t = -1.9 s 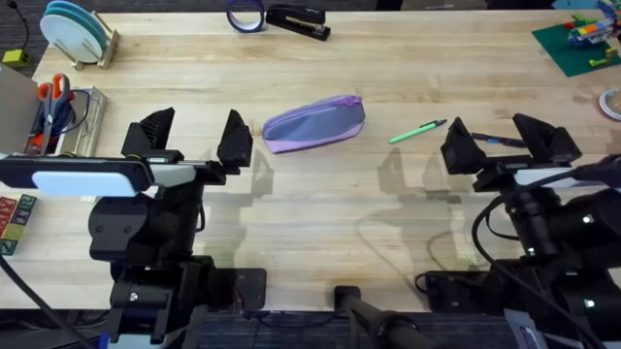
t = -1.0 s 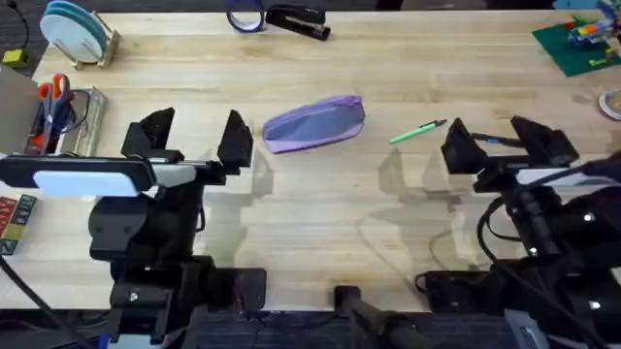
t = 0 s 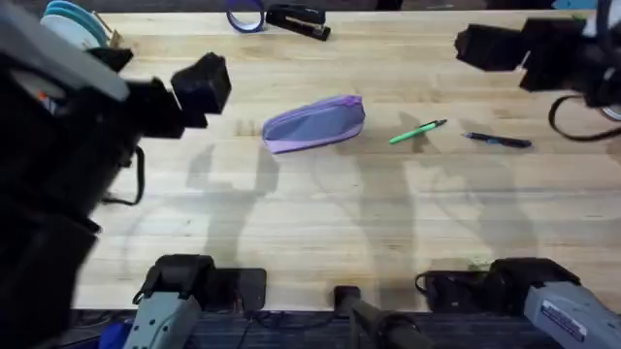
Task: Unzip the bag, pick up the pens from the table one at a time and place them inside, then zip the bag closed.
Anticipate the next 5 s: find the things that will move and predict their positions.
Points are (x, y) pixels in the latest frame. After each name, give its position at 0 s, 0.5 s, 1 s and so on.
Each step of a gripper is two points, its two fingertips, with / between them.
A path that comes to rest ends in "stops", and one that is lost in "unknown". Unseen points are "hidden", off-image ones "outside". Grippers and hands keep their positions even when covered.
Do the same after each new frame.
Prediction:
robot's left gripper: (130, 51)/(203, 54) (189, 50)/(248, 79) (219, 67)/(257, 123) (219, 66)/(256, 124) (224, 71)/(258, 129) (248, 88)/(268, 139) (261, 99)/(274, 140) (274, 107)/(285, 143) (281, 114)/(285, 128) (283, 120)/(283, 120) (283, 120)/(283, 120)
robot's right gripper: (463, 36)/(515, 38) (462, 24)/(512, 28) (462, 24)/(512, 28) (462, 24)/(512, 28) (462, 24)/(512, 28) (462, 24)/(512, 28) (462, 24)/(512, 28) (462, 24)/(512, 28) (462, 24)/(512, 28) (462, 24)/(512, 28) (468, 10)/(505, 40)

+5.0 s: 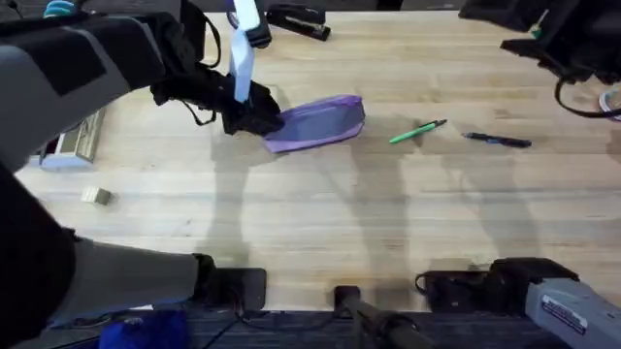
robot's right gripper: (468, 10)/(505, 40) (456, 41)/(476, 92) (420, 55)/(435, 112) (391, 52)/(410, 110) (368, 61)/(389, 113) (351, 63)/(371, 111) (343, 73)/(362, 116) (341, 88)/(351, 110) (347, 99)/(347, 100) (344, 97)/(344, 97) (345, 91)/(345, 91)

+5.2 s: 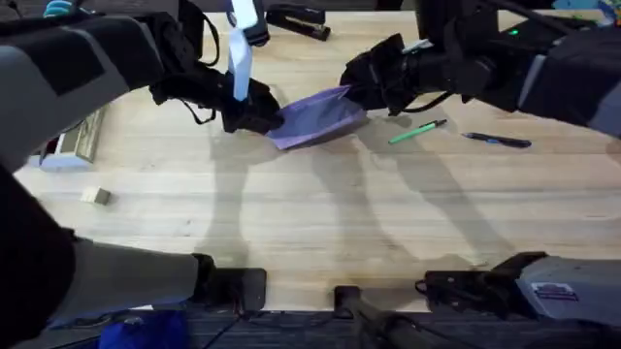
purple zippered pencil case: (316, 117) (318, 116) (318, 115) (320, 113) (320, 113) (309, 115) (301, 117) (299, 118) (302, 120) (308, 123) (314, 126)
robot's right gripper: (345, 85)/(345, 86) (344, 82)/(344, 82) (343, 83)/(343, 83) (343, 77)/(343, 77) (342, 79)/(342, 79) (326, 84)/(326, 84) (310, 84)/(310, 85) (301, 89)/(301, 89) (319, 89)/(319, 89) (323, 79)/(346, 122) (322, 80)/(345, 123)

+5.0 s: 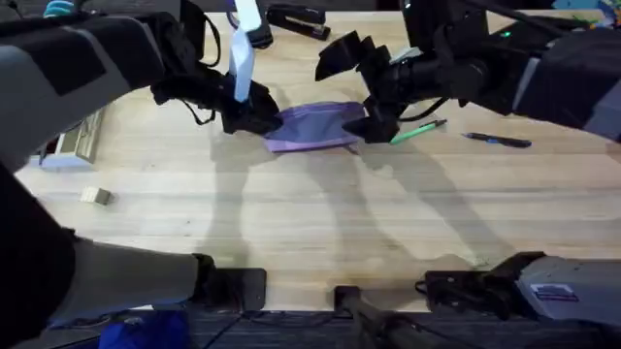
robot's right gripper: (322, 80)/(345, 123) (334, 52)/(358, 101) (364, 50)/(396, 95) (376, 45)/(402, 99) (382, 62)/(403, 118) (366, 83)/(389, 132) (362, 91)/(385, 135) (354, 80)/(374, 125) (349, 80)/(367, 122) (348, 77)/(364, 117) (345, 90)/(352, 111)

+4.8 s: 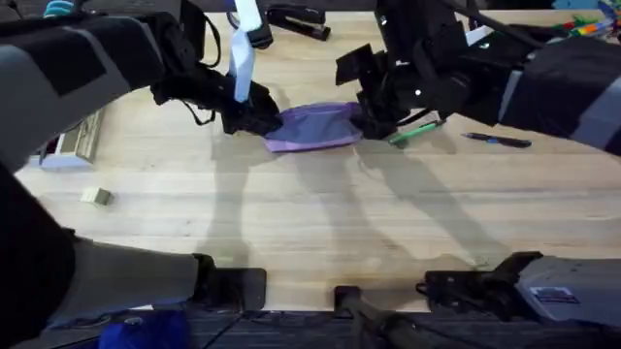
purple zippered pencil case: (314, 126) (314, 125) (315, 126) (317, 124) (318, 124) (318, 124) (316, 128) (312, 135) (308, 142) stops
robot's right gripper: (343, 85)/(354, 116) (349, 101)/(350, 104) (349, 102)/(349, 102) (349, 100)/(349, 100) (353, 85)/(353, 85) (352, 85)/(352, 85) (335, 92)/(335, 92) (303, 102)/(303, 102) (282, 112)/(282, 112) (267, 109)/(267, 109) (263, 106)/(263, 106)

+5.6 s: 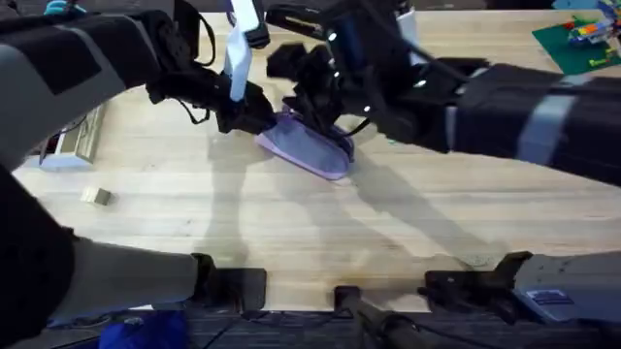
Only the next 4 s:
robot's left gripper: (277, 119)/(277, 119) (277, 118)/(277, 118) (277, 118)/(277, 118) (277, 100)/(288, 137) (265, 97)/(278, 139) (245, 103)/(263, 158) (235, 101)/(258, 160) stops
robot's right gripper: (274, 76)/(287, 96) (293, 29)/(317, 81) (318, 7)/(351, 57) (326, 12)/(368, 51) (340, 15)/(392, 35) (345, 39)/(403, 30) (334, 81)/(388, 48) (327, 87)/(379, 49) (305, 90)/(345, 60)

